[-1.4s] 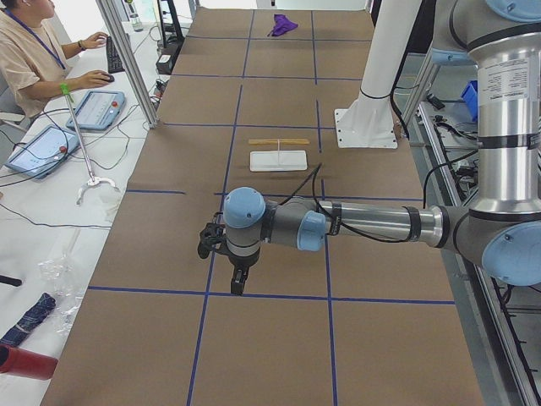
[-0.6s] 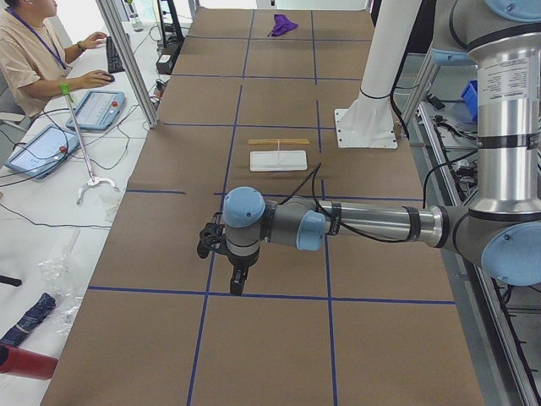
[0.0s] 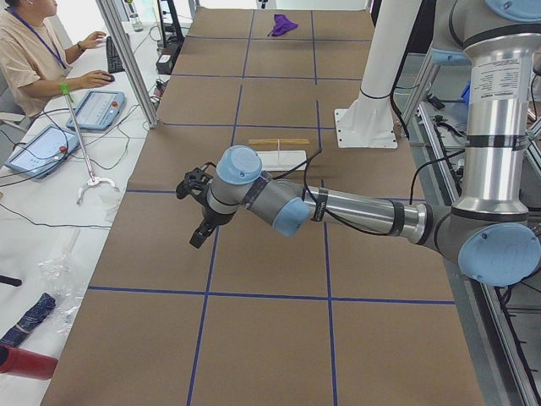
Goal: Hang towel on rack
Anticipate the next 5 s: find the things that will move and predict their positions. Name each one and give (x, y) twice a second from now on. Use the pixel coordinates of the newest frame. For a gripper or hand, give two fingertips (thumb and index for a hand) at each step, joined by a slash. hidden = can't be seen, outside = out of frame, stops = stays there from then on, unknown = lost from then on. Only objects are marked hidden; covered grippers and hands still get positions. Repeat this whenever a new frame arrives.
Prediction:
purple towel: (283, 25) (283, 25) (283, 25) (283, 25) (283, 25) (282, 25) (273, 24) (264, 23) (254, 26) (244, 30) hidden
robot's left gripper: (200, 246)/(218, 223) (182, 225)/(205, 205) (182, 221)/(204, 201) (183, 216)/(204, 196) (187, 212)/(207, 191) (188, 212)/(208, 192) (188, 213)/(208, 192) (189, 208)/(210, 188) (194, 173)/(211, 153) (203, 124)/(213, 102) (221, 92)/(222, 71)
robot's right gripper: (260, 7)/(258, 0) (258, 16)/(254, 10) (266, 25)/(260, 18) (277, 26)/(270, 20) (280, 24)/(273, 18) (280, 24)/(275, 20) (277, 21)/(276, 21) (264, 15)/(264, 15) (241, 6)/(241, 5) (236, 15)/(236, 14) (240, 22)/(239, 21)

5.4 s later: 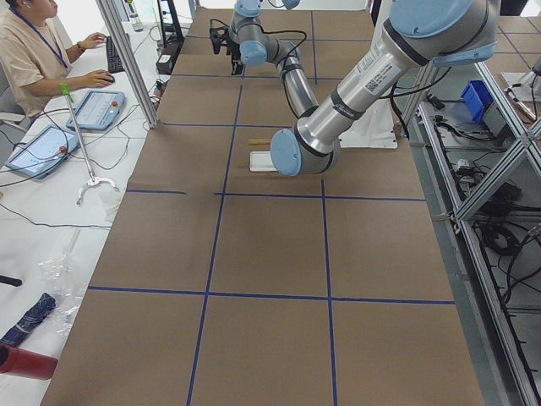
purple towel: hidden hidden (255, 65) (256, 67) (258, 70) (259, 72) (260, 74) (260, 95) (258, 108) (259, 122) (260, 132)
hand on the left: (101, 44)/(107, 37) (101, 44)/(107, 37) (101, 44)/(107, 37) (101, 44)/(107, 37) (101, 44)/(107, 37) (101, 44)/(107, 37) (101, 44)/(107, 37) (84, 36)/(90, 30) (61, 26)/(62, 19) (49, 21)/(48, 14) (51, 23)/(50, 17)
robot's left gripper: (232, 76)/(228, 57) (242, 61)/(235, 47) (245, 59)/(238, 48) (245, 64)/(237, 53) (245, 74)/(238, 64) (247, 71)/(241, 62) (245, 70)/(244, 70) (245, 68)/(245, 68) (250, 82)/(250, 82) (255, 103)/(254, 103) (250, 134)/(250, 134)
robot's right gripper: (243, 27)/(243, 27) (247, 35)/(247, 35) (251, 48)/(251, 48) (253, 52)/(253, 52) (254, 53)/(254, 53) (257, 56)/(256, 56) (258, 56)/(257, 56) (268, 61)/(260, 57) (264, 51)/(255, 44) (247, 39)/(238, 29) (241, 23)/(231, 15)

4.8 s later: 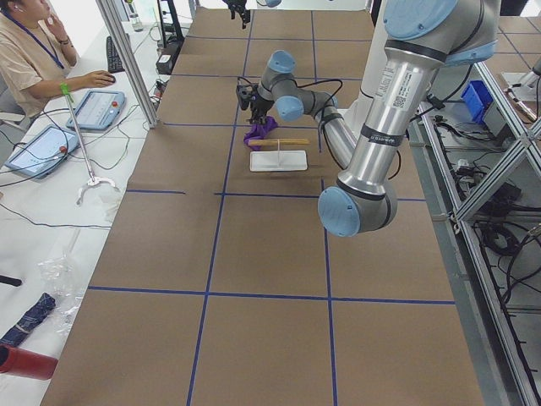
purple towel: (260, 132) hidden hidden hidden hidden hidden (256, 148) stops
hand on the left: (49, 21)/(47, 14) (56, 27)/(54, 20) (62, 32)/(61, 26) (69, 37)/(68, 32) (82, 39)/(83, 34) (96, 40)/(99, 34) (106, 41)/(111, 35) (108, 42)/(114, 37) (105, 38)/(110, 33) (92, 23)/(93, 18) (78, 9)/(77, 4)
robot's left gripper: (252, 123)/(252, 123) (250, 151)/(250, 150) (249, 167)/(249, 167) (246, 178)/(246, 177) (241, 194)/(247, 182) (225, 220)/(239, 204) (227, 267)/(237, 242) (246, 305)/(254, 275) (249, 299)/(252, 267) (242, 292)/(246, 260) (237, 283)/(243, 252)
robot's right gripper: (241, 28)/(231, 19) (243, 19)/(233, 11) (244, 18)/(235, 11) (245, 17)/(235, 10) (249, 10)/(241, 2) (259, 2)/outside (265, 1)/outside stops

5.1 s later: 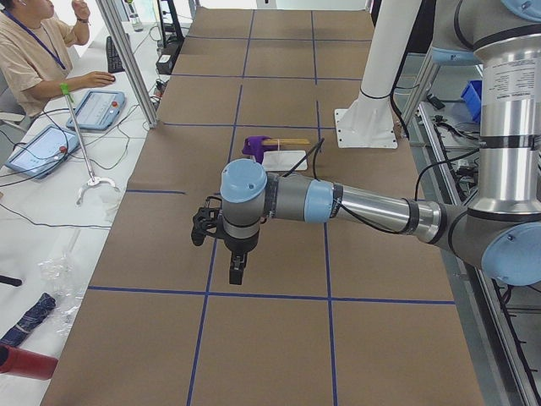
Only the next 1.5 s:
hand on the left: (75, 6)/(74, 1) (62, 5)/(58, 1) (57, 14)/(53, 10) (54, 25)/(50, 20)
robot's left gripper: (237, 281)/(243, 250) (239, 285)/(244, 254) (244, 296)/(247, 264) (244, 296)/(247, 264)

